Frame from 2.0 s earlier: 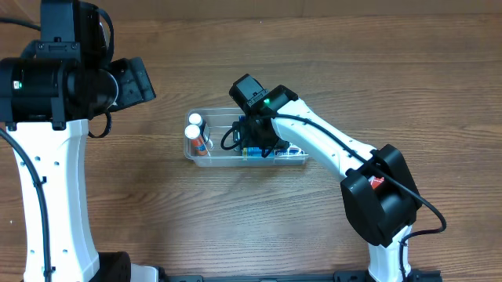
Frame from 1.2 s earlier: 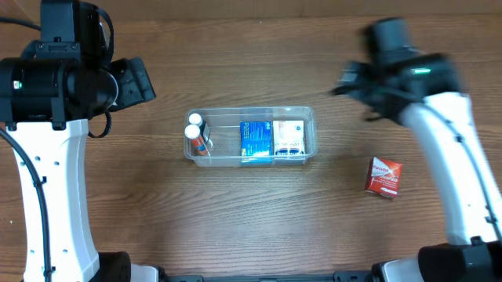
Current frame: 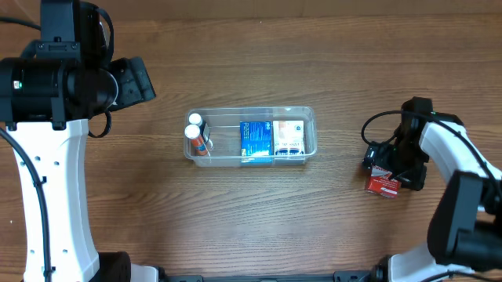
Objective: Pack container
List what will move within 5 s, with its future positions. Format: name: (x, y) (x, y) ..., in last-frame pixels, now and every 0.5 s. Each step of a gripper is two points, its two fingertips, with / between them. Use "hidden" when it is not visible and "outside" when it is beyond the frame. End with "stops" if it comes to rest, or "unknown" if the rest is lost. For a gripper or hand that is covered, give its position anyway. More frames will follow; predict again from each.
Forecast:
red Panadol box: (384, 178) (383, 180) (376, 137) (285, 119) (292, 132) stops
robot's left gripper: (104, 98)/(147, 83) (104, 98)/(147, 83) (104, 98)/(147, 83) (104, 98)/(147, 83) (104, 98)/(147, 83) (104, 98)/(147, 83) (102, 99)/(151, 83) (116, 98)/(161, 88) (89, 111)/(142, 99) (100, 179)/(150, 170) (114, 200)/(159, 192)
robot's right gripper: (366, 171)/(401, 185) (369, 178)/(392, 187) (358, 132)/(382, 140) (271, 122)/(296, 119) (278, 133)/(302, 132) (274, 134)/(309, 131) (296, 71)/(337, 75) (340, 55)/(381, 64) (357, 78)/(400, 89) (366, 153)/(407, 162) (365, 159)/(407, 169)

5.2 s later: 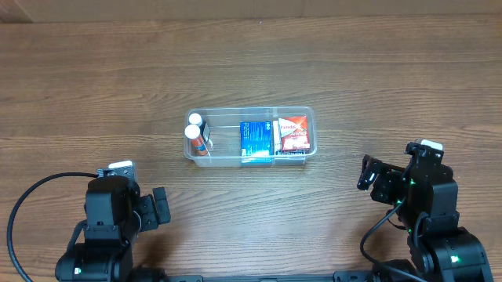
robot's left gripper: (114, 201)/(159, 193) (114, 201)/(159, 193) (114, 201)/(159, 193) (114, 201)/(159, 193) (114, 201)/(159, 193) (114, 201)/(159, 193) (115, 202)/(159, 194) (128, 163)/(173, 164) (134, 165)/(177, 168) stops
robot's right gripper: (365, 159)/(407, 169) (366, 161)/(408, 171) (354, 166)/(393, 167) (342, 168)/(383, 157) stops

